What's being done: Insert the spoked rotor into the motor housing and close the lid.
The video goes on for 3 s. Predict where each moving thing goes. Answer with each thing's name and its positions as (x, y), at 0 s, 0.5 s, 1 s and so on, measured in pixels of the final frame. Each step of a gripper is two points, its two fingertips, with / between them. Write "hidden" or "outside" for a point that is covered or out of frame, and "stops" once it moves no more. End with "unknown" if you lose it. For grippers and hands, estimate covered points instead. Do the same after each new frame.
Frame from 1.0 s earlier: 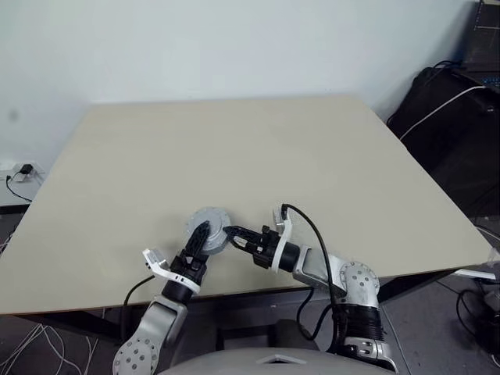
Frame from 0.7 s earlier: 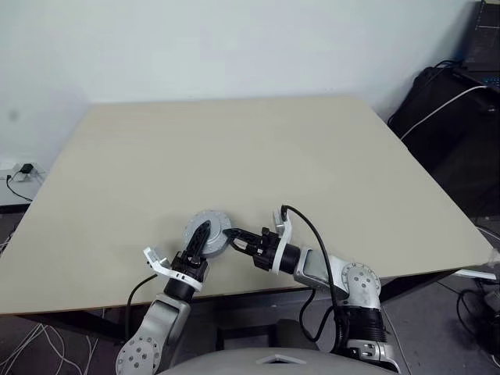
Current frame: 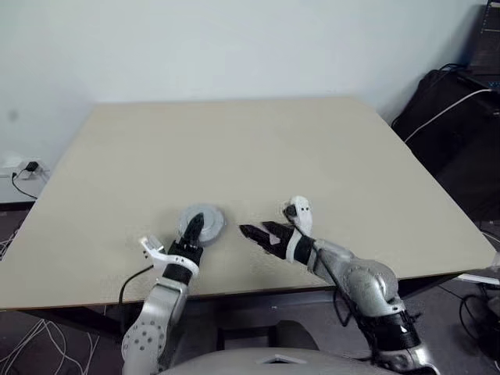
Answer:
round gray motor housing: (202, 224) (173, 199) (182, 196) (181, 207) stops
left gripper: (202, 213)/(198, 230) (173, 188)/(173, 202) (183, 184)/(181, 198) (177, 208)/(181, 217) (142, 251)/(178, 243) (141, 236)/(178, 234) (138, 230)/(176, 228)
right gripper: (239, 226)/(262, 223) (252, 234)/(275, 214) (251, 234)/(275, 216) (252, 236)/(276, 219) (262, 226)/(289, 214) (280, 219)/(312, 210) (289, 219)/(322, 213)

